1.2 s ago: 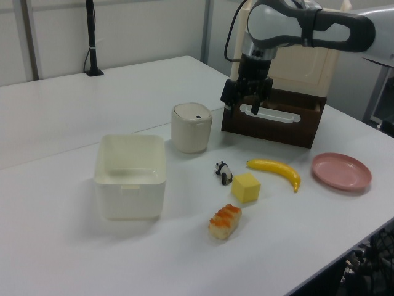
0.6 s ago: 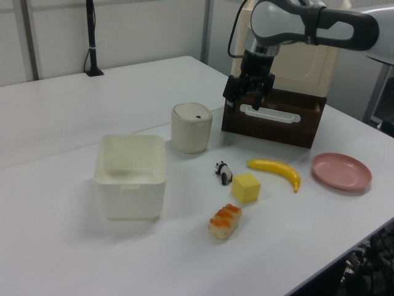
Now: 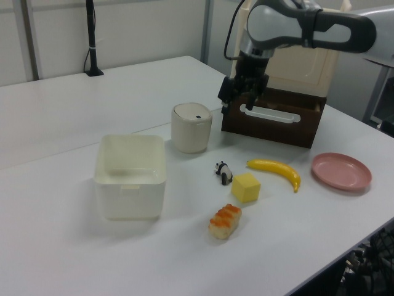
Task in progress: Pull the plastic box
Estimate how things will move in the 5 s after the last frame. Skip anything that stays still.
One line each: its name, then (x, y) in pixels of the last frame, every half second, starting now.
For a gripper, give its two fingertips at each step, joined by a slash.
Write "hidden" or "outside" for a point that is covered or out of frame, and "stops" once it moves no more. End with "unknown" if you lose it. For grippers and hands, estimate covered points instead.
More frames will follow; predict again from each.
white plastic box: (130, 176) (130, 176) (130, 176) (130, 176) (133, 177) (137, 178) (152, 177) (163, 177) stops
gripper: (249, 109)/(226, 114) (218, 116)/(206, 128) (170, 131)/(164, 148) (158, 143)/(161, 164) (157, 153)/(161, 173) (162, 157)/(167, 177) (178, 155)/(183, 174) (199, 152)/(205, 171) (210, 148)/(216, 167) (246, 122)/(251, 139) (266, 110)/(249, 125)

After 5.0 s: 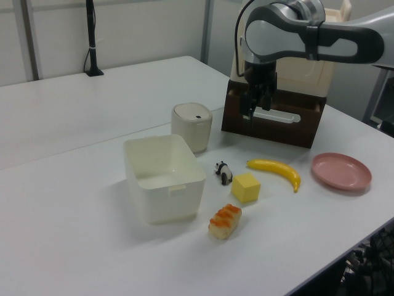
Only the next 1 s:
gripper: (266, 110)/(250, 125) (266, 113)/(242, 121) (264, 115)/(239, 120)

